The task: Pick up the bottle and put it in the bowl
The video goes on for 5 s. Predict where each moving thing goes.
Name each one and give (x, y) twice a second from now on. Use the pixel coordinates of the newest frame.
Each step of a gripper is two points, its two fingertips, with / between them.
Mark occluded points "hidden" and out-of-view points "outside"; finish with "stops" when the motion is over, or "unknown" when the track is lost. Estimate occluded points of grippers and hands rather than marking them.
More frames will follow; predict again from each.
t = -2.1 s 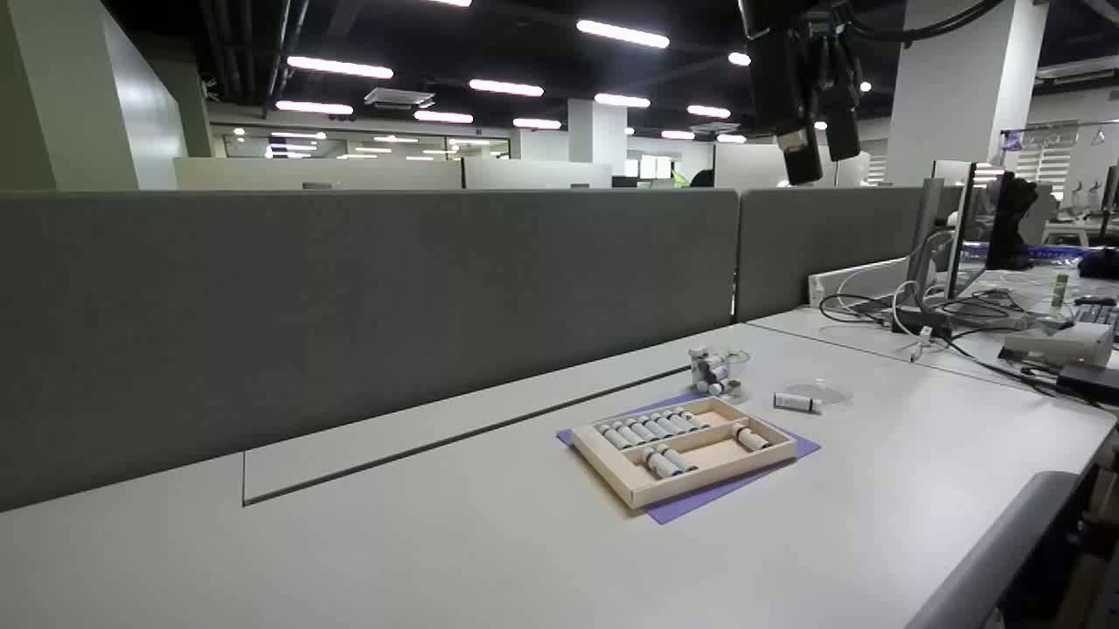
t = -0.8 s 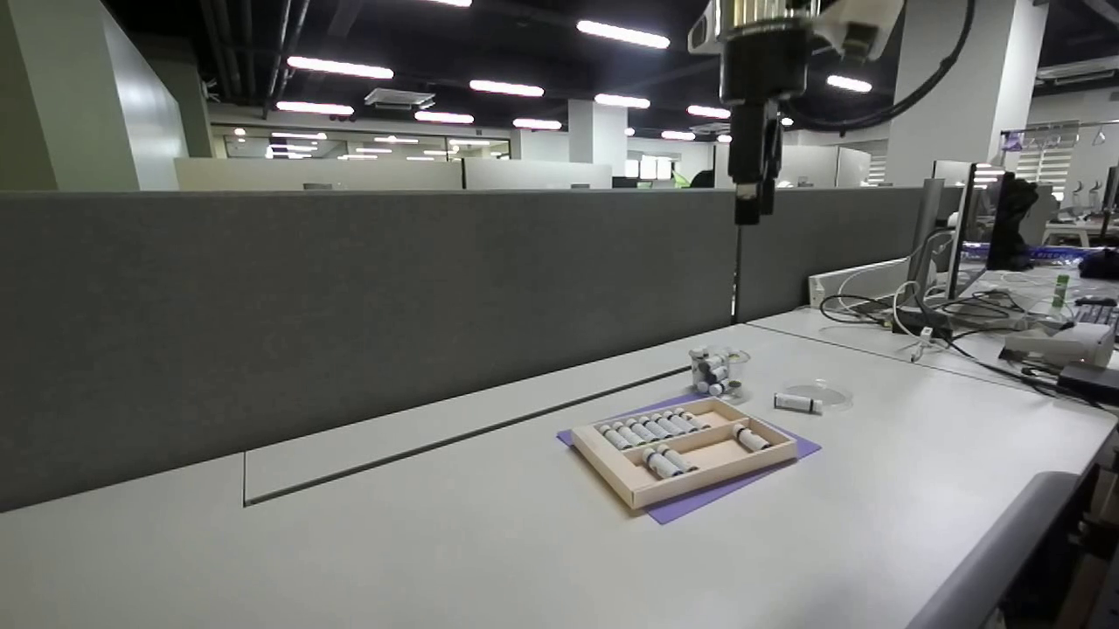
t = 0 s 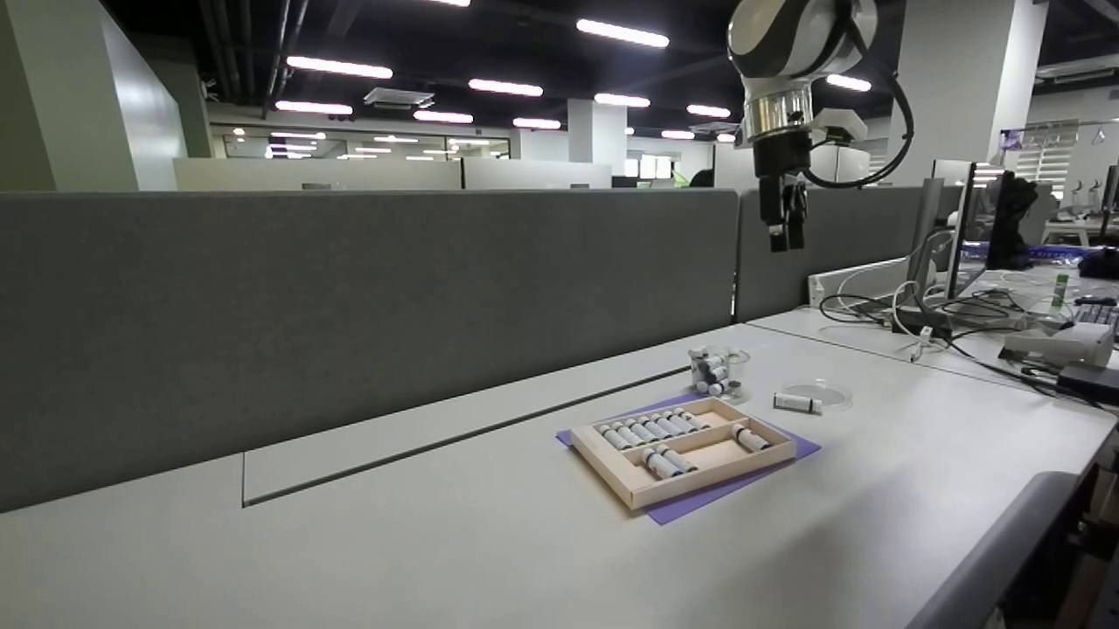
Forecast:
gripper: (795, 247)/(780, 251) (789, 246)/(773, 250) (800, 270)/(793, 283) (814, 320)/(814, 336) (816, 331)/(813, 347) (817, 356)/(813, 372) (794, 375)/(790, 395) (774, 378)/(772, 399) (774, 396)/(771, 413) (786, 403)/(784, 408) (803, 390)/(800, 394)

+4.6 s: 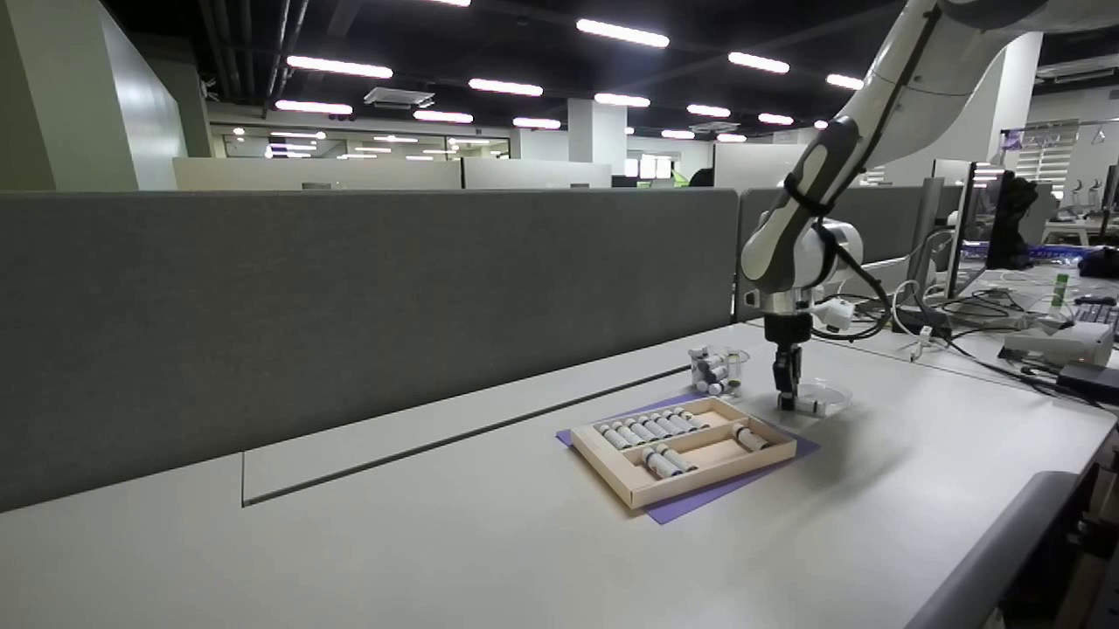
small white bottle: (803, 405) (793, 386) (781, 369) (747, 375) (736, 393) (763, 385) (814, 359) (854, 340) (850, 342) (811, 338) (773, 334)
gripper: (791, 403)/(789, 407) (799, 385)/(796, 389) (771, 369)/(765, 372) (739, 378)/(732, 380) (727, 400)/(720, 402) (721, 404)/(715, 404) (768, 374)/(763, 372) (850, 356)/(842, 352) (840, 360)/(832, 356) (798, 340)/(791, 337) (767, 339)/(760, 339)

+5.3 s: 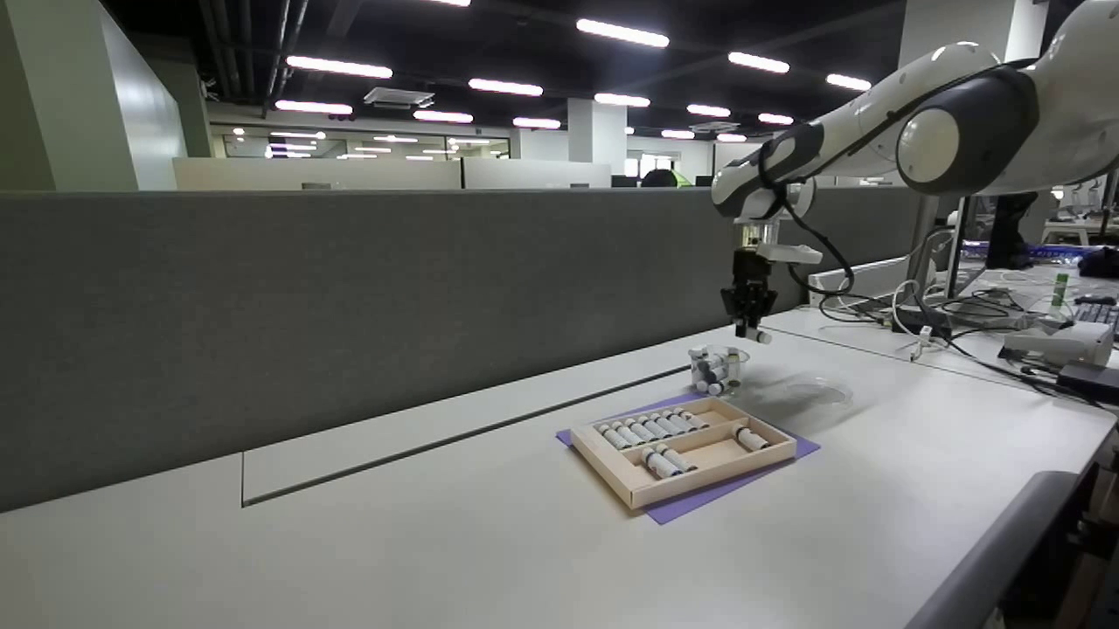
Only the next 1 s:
small white bottle: (754, 334) (732, 333) (717, 351)
gripper: (750, 336)/(743, 337) (727, 336)/(720, 336) (719, 339)/(705, 339)

